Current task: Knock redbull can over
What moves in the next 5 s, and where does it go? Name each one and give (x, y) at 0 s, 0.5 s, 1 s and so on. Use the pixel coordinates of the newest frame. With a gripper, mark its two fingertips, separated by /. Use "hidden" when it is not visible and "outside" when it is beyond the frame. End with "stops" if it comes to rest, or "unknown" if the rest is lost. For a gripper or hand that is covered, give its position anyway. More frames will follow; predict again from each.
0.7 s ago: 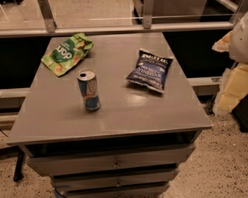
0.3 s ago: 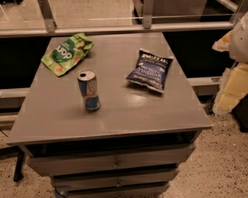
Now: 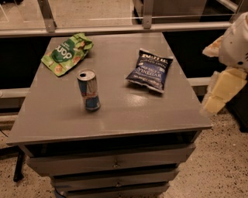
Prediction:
blue and silver Red Bull can: (89, 90) (89, 90) (89, 90) (89, 90) (89, 90) (89, 90) (89, 90) (89, 90) (89, 86) (88, 78) (85, 66)
robot gripper with yellow fingers: (205, 114)/(204, 52) (166, 122)/(175, 65) (122, 125)/(140, 72) (120, 124)/(138, 70) (114, 128)/(133, 75) (100, 128)/(121, 78) (81, 116)/(102, 69) (73, 107)/(92, 68) (71, 96)/(86, 67) (71, 84)/(83, 63) (71, 74)/(78, 55)

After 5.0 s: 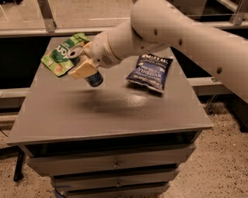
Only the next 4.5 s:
blue and silver Red Bull can: (85, 66) (84, 76) (89, 84) (95, 90) (98, 90) (100, 93) (101, 95) stops
robot gripper with yellow fingers: (71, 74)/(78, 55) (75, 88)/(78, 66) (82, 98)/(82, 75) (89, 106)/(86, 82) (91, 108)/(88, 82) (95, 112)/(87, 80) (100, 118)/(85, 75) (107, 112)/(98, 69) (125, 103)/(124, 58) (142, 95)/(146, 49)

